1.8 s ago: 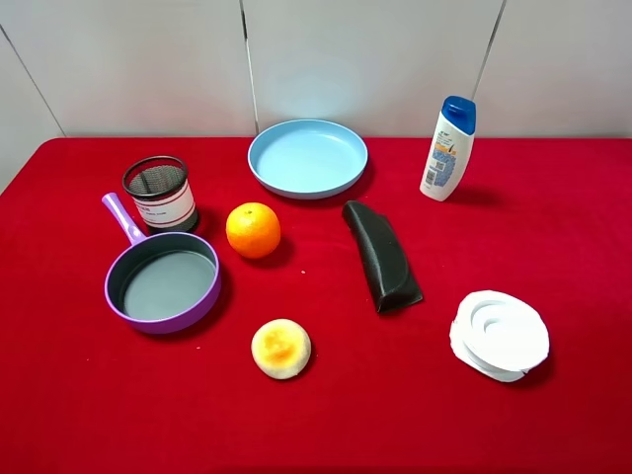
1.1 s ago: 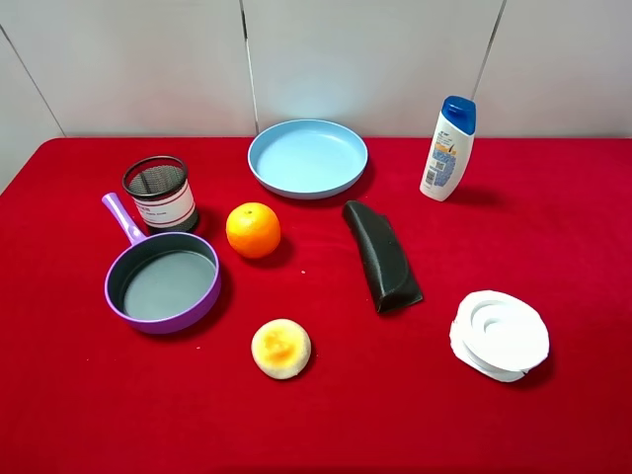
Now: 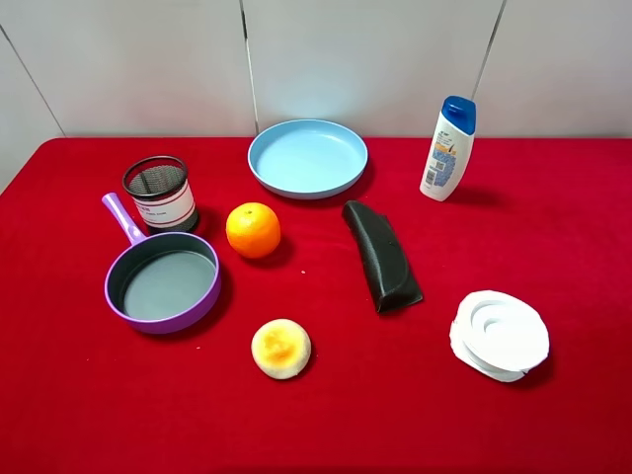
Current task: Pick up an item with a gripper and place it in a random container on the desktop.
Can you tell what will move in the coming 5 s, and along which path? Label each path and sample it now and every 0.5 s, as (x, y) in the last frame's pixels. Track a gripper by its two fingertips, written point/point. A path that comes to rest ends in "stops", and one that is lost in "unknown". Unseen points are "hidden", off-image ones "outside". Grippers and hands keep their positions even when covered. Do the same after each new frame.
black robot gripper: outside (623, 253)/(625, 240) (527, 245)/(526, 233) (462, 249)/(459, 238) (410, 246)/(407, 236) (367, 232)/(364, 220) (349, 246)/(380, 226) (358, 258)/(401, 236) (359, 266)/(416, 242) (354, 275)/(420, 249) (354, 287)/(420, 261)

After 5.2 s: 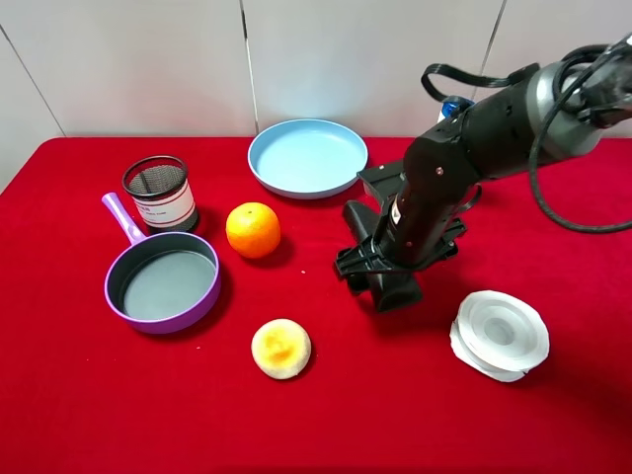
black leather glasses case: (384, 258) (383, 257) (380, 256) (371, 259) (368, 260) (366, 243) (362, 221) (350, 186) (336, 146) (321, 111) (312, 97)
black robot gripper: (354, 292)/(420, 266) (353, 295)/(417, 268) (358, 295)/(408, 272) (367, 290)/(397, 275) (369, 288)/(394, 276) (368, 272)/(393, 259) (367, 251)/(391, 237) (361, 218)/(385, 203) (354, 181)/(376, 165) (342, 145)/(364, 130) (333, 129)/(351, 113)

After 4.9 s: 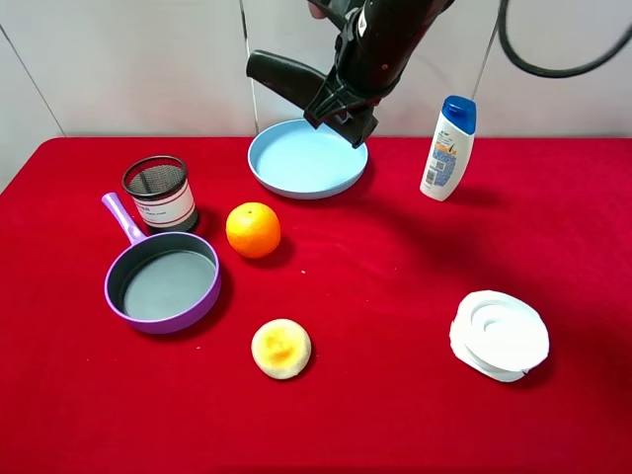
black leather glasses case: (314, 96) (302, 101) (286, 113) (294, 134) (293, 140) (293, 142) (294, 148) (302, 161) stops
black robot gripper: (335, 128)/(354, 113) (322, 129)/(339, 113) (306, 137)/(321, 119) (312, 156)/(325, 137) (310, 162)/(323, 142) (310, 164)/(323, 144) (308, 168)/(323, 145) (304, 175)/(329, 139) (305, 172)/(345, 130) (312, 156)/(362, 119) (318, 157)/(372, 123)

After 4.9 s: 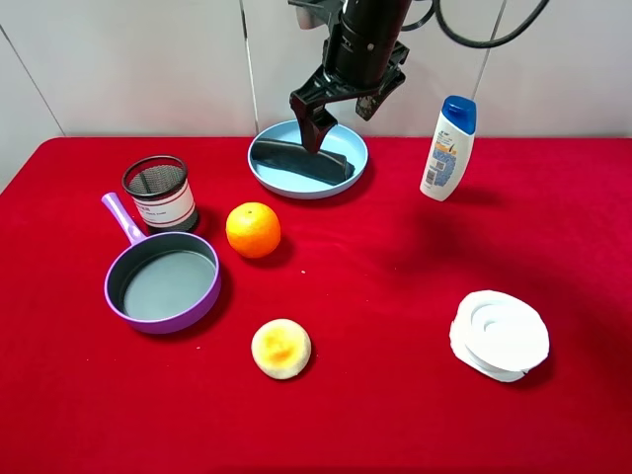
black robot gripper: (312, 152)/(365, 118) (347, 182)/(405, 144) (385, 213)/(447, 171) (438, 242)/(488, 203) (499, 273)/(523, 246) (552, 313)/(558, 294) outside outside outside outside outside

